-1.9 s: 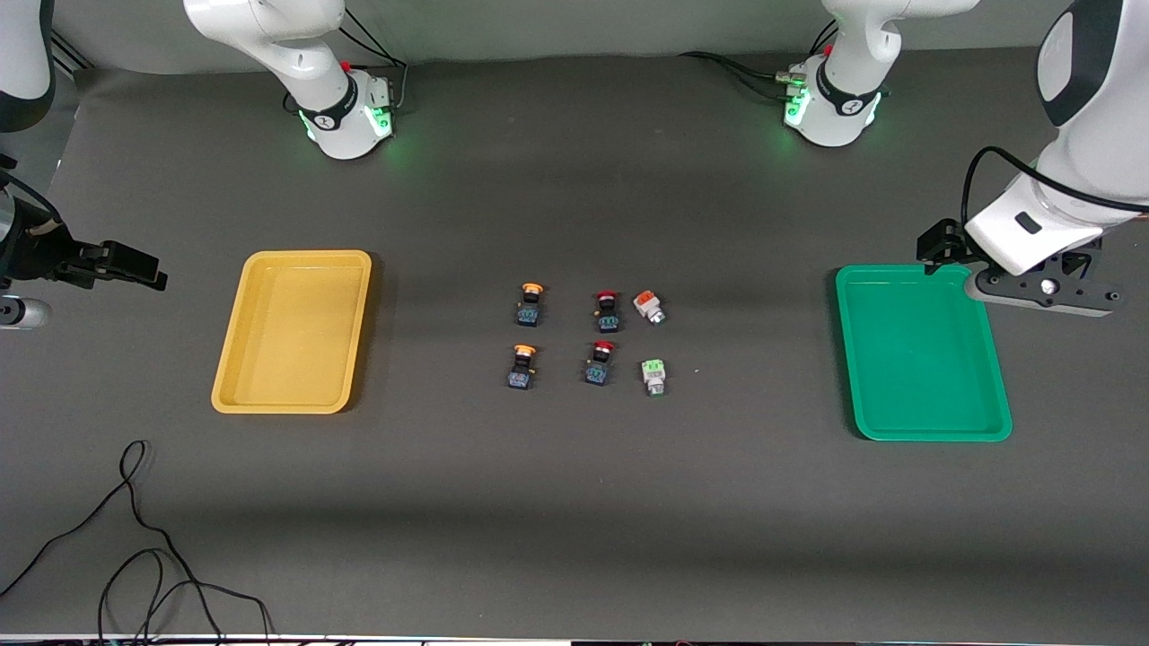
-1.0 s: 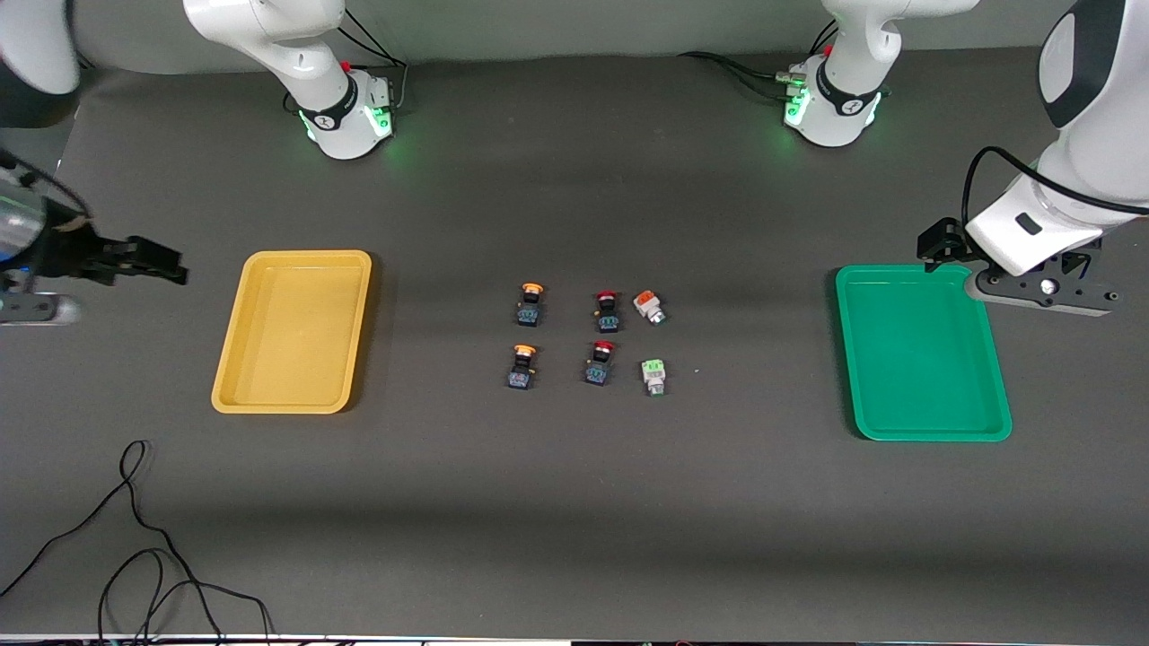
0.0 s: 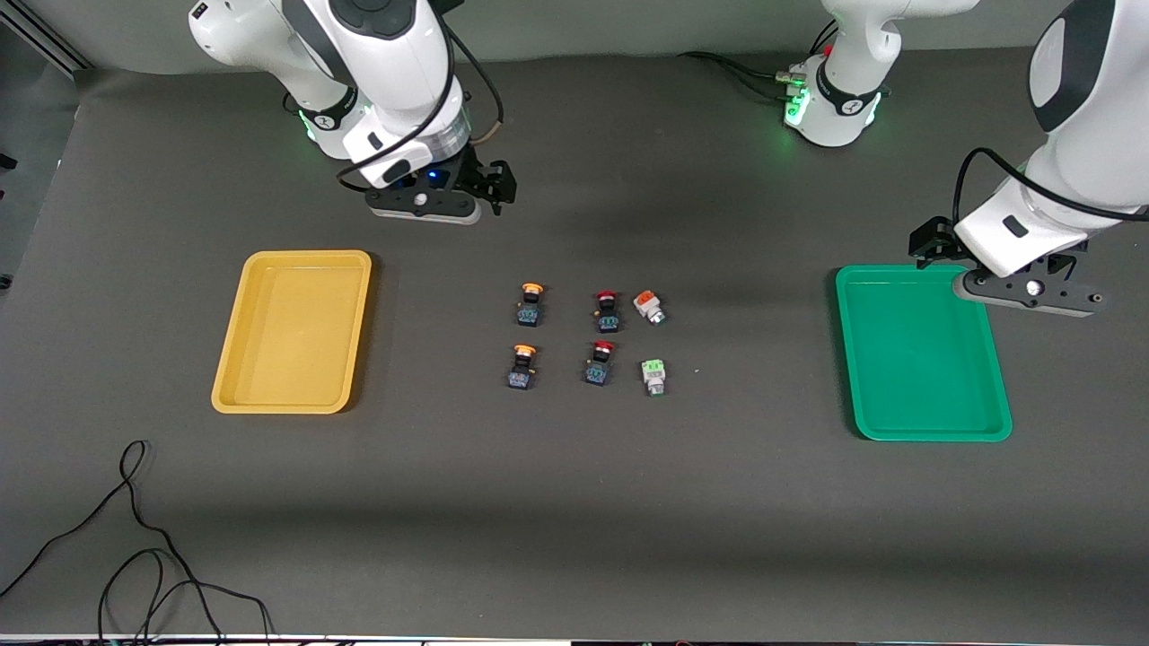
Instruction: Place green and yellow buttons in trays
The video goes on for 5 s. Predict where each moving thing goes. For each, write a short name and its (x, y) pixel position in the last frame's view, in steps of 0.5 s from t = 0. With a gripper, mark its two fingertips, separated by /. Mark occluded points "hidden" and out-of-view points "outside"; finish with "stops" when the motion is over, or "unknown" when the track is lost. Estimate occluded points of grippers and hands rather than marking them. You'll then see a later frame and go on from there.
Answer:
yellow-capped black button: (530, 303) (530, 303) (530, 303) (530, 303) (510, 293) (420, 290) (275, 318) (247, 324) (264, 328) stops
green and white button: (653, 377) (653, 377) (653, 377) (653, 377) hidden hidden hidden hidden hidden hidden (988, 338)
robot's left gripper: (923, 263)/(998, 273) (896, 272)/(962, 284) (785, 312)/(848, 319) (667, 346)/(719, 345) (644, 359)/(691, 357) (632, 367)/(676, 364) (641, 372)/(664, 371) (645, 368)/(666, 367) (741, 323)/(768, 321) (906, 304)/(936, 306) (976, 322)/(1003, 326)
robot's right gripper: (434, 205)/(495, 211) (468, 263)/(521, 262) (495, 309)/(539, 308) (513, 319)/(538, 318) (504, 311)/(525, 311) (394, 321)/(419, 317) (242, 343)/(265, 338) (238, 334)/(258, 331) (247, 344)/(274, 339) (213, 369)/(260, 355) (258, 373)/(313, 364)

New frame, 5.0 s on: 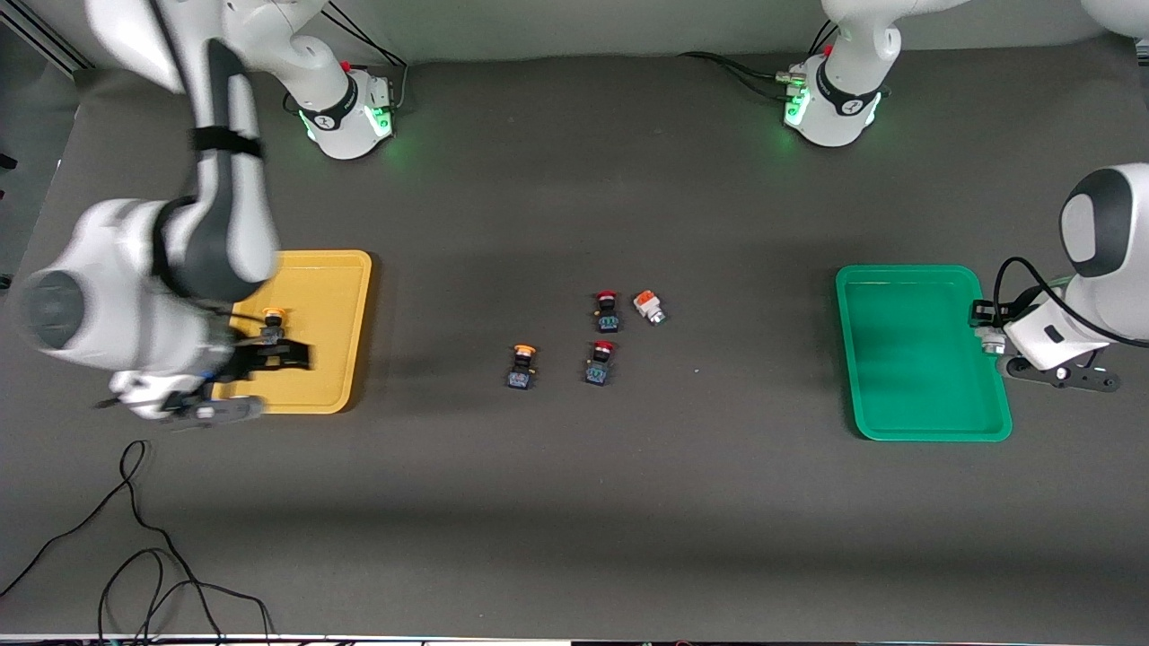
yellow-capped black button: (522, 366) (522, 366) (522, 366) (522, 366) (525, 365) (468, 342) (301, 344) (289, 339) (313, 336) stops
green and white button: (989, 337) (944, 344) stops
robot's left gripper: (976, 322)/(1003, 326) (931, 332)/(954, 336) (937, 344)/(958, 348) (930, 345)/(964, 350) (944, 333)/(998, 342) (899, 321)/(956, 326) (709, 315)/(764, 307) (635, 325)/(679, 307) (629, 311)/(667, 290) (632, 309)/(666, 290) (643, 307)/(661, 298)
robot's right gripper: (253, 373)/(308, 364) (449, 342)/(503, 346) (481, 382)/(531, 388) (498, 381)/(543, 385) (509, 384)/(529, 386) (470, 359)/(493, 360) (298, 368)/(321, 363) (290, 356)/(309, 350) (306, 353)/(330, 346) (286, 361)/(329, 349) (239, 336)/(293, 324)

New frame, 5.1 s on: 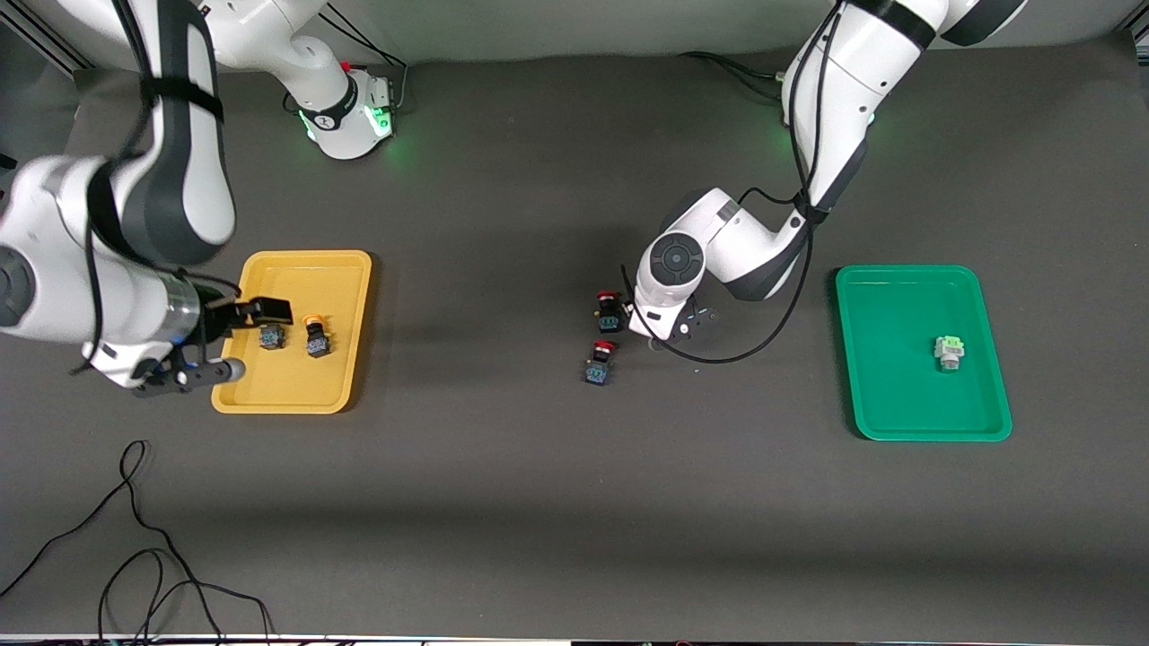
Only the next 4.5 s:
robot's left gripper: (644, 308)/(661, 299) (704, 289)/(726, 279) (838, 298)/(866, 293) (919, 315)/(946, 315) (893, 329)/(916, 330) (879, 329)/(899, 330) (875, 333)/(920, 333) (931, 301)/(997, 300) (958, 263)/(1036, 263) (965, 267)/(1043, 271)
robot's right gripper: (233, 331)/(288, 320) (185, 308)/(246, 297) (142, 292)/(206, 285) (98, 279)/(164, 274) (97, 275)/(163, 271) (90, 266)/(156, 265) stops

